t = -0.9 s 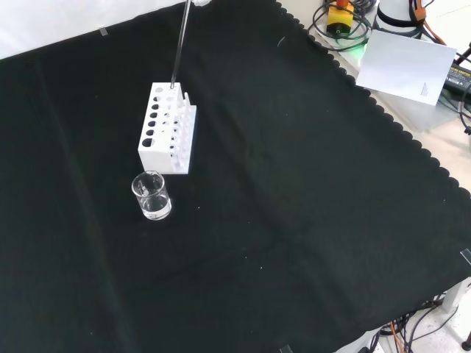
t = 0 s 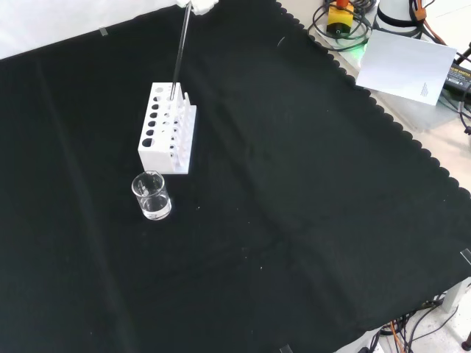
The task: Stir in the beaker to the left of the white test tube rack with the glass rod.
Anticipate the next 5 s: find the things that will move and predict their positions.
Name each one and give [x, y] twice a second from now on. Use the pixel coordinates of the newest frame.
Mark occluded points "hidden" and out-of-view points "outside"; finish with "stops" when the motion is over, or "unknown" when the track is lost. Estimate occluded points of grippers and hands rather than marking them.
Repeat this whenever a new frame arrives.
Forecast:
glass stirring rod: [181, 46] [177, 63] [174, 79] [172, 89] [171, 100] [168, 109] [158, 115] [146, 121] [141, 128] [145, 135] [149, 142]
robot's hand: [188, 9] [183, 22] [185, 43] [186, 51] [177, 66] [176, 72] [162, 78] [148, 87] [138, 94] [137, 119] [141, 121]

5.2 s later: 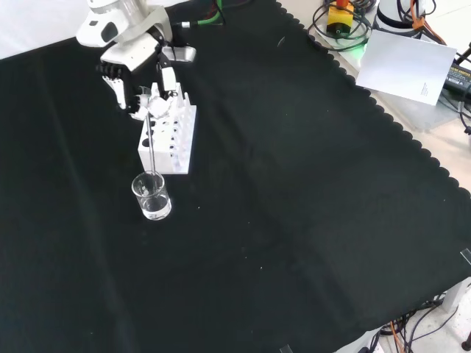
glass stirring rod: [151, 145] [155, 155] [138, 158] [136, 151] [153, 140] [154, 147] [151, 148] [148, 145] [152, 141] [159, 143] [145, 154]
robot's hand: [150, 121] [161, 135] [134, 139] [129, 131] [152, 115] [160, 122] [135, 132] [127, 129] [153, 113] [167, 117] [143, 135]

